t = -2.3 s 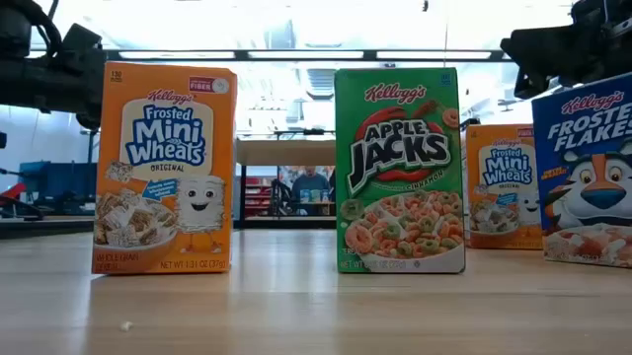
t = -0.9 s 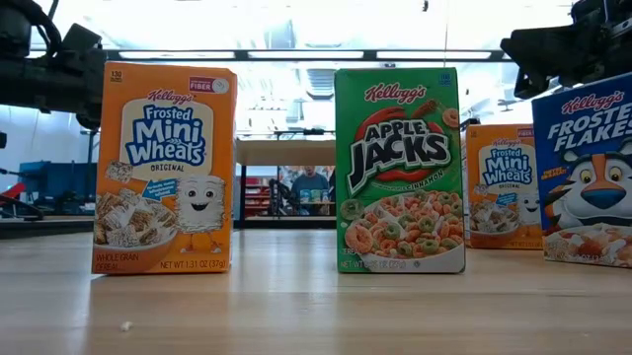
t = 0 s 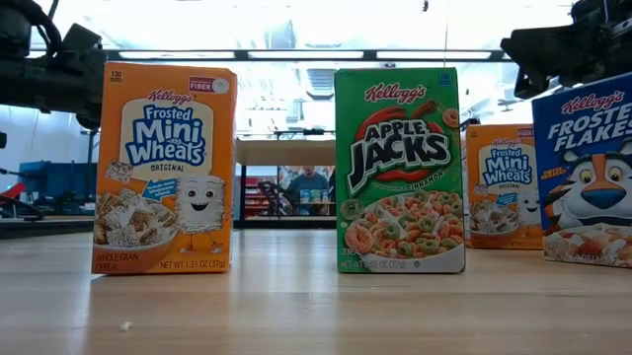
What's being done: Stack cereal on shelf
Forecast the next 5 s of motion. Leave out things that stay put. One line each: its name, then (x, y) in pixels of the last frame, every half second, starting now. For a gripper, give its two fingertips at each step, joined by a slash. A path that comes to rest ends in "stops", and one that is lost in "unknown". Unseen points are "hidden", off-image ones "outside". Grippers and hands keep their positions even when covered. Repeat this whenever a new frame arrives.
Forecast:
robot's left gripper: (163, 108)/(168, 101) (164, 86)/(164, 62) (160, 76)/(161, 51) (156, 41)/(149, 13) (175, 2)/outside outside outside stops
robot's right gripper: (501, 58)/(494, 64) (507, 24)/(499, 33) (488, 38)/(485, 46) (482, 30)/(479, 38) (445, 26)/(443, 35) (408, 18)/(407, 27) outside/(379, 6) (413, 81)/(411, 87) (429, 113)/(423, 117) (440, 127)/(425, 127) (443, 135)/(424, 138)

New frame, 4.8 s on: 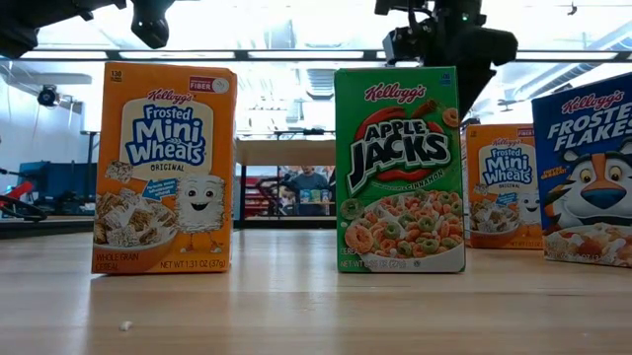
orange Mini Wheats cereal box: hidden hidden hidden hidden hidden hidden (352, 62) (348, 85) (344, 110) (339, 112) (339, 112)
robot's right gripper: (448, 133)/(430, 136) (446, 147)/(428, 148) (442, 158)/(426, 158) (443, 163)/(431, 163) (434, 157)/(426, 157) (388, 95)/(383, 99) (355, 31)/(355, 36) (353, 73)/(354, 75) (348, 88)/(351, 90) (343, 87)/(346, 89) (347, 68)/(351, 71)

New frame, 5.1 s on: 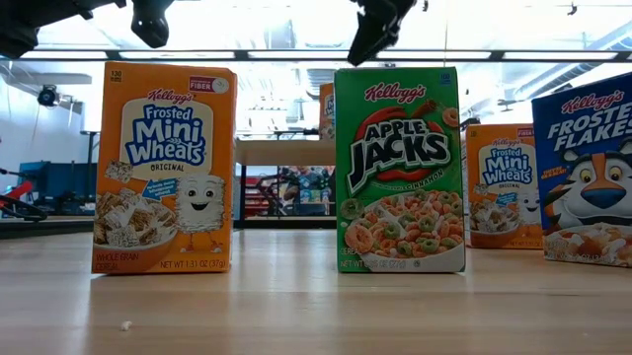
orange Mini Wheats cereal box: (339, 112) (339, 112) (339, 112) (332, 112) (317, 112) (287, 116) (279, 116) stops
robot's right gripper: (349, 59)/(353, 63) (364, 4)/(364, 6) (383, 66)/(383, 66) (369, 123)/(369, 123) (336, 131)/(336, 131) (305, 135)/(305, 135) (303, 126)/(303, 126) (285, 127)/(285, 127) (278, 129)/(278, 129) (276, 123)/(276, 123) (309, 120)/(309, 120)

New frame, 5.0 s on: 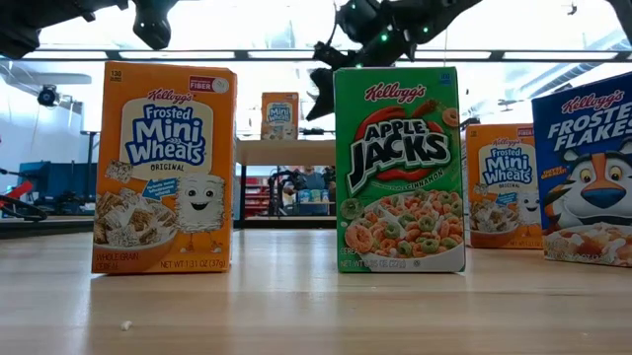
robot's right gripper: (309, 120)/(309, 120) (302, 131)/(302, 131) (293, 122)/(293, 122) (290, 117)/(290, 117) (291, 124)/(291, 124) (292, 127)/(292, 127) (278, 114)/(278, 114) (276, 107)/(276, 107) (287, 111)/(287, 111) (264, 113)/(264, 113) (253, 130)/(253, 130)

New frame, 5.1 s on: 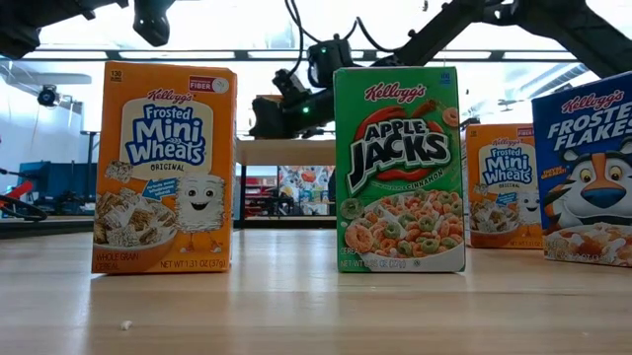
robot's left gripper: outside outside outside outside outside outside outside outside (223, 17)/outside (238, 5)/outside (227, 59)/(230, 22)
robot's right gripper: (252, 130)/(252, 130) (254, 127)/(254, 127) (263, 123)/(263, 123) (289, 96)/(289, 96) (340, 68)/(340, 68) (381, 49)/(381, 49) (418, 26)/(418, 26) (443, 32)/(443, 32) outside outside outside

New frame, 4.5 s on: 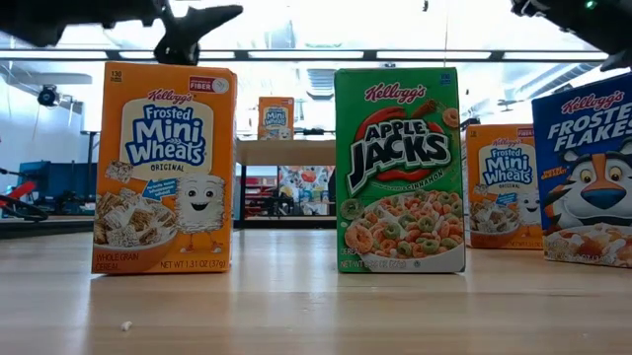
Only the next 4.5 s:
green Apple Jacks cereal box: hidden hidden hidden hidden hidden hidden hidden hidden (253, 39) (293, 68)
robot's left gripper: (238, 5)/outside (227, 59)/(230, 22) (175, 104)/(178, 83) (173, 123)/(168, 111) (169, 146)/(166, 136) (169, 145)/(166, 137) (169, 144)/(167, 138) (196, 93)/(191, 82) (243, 6)/outside (293, 24)/(295, 20)

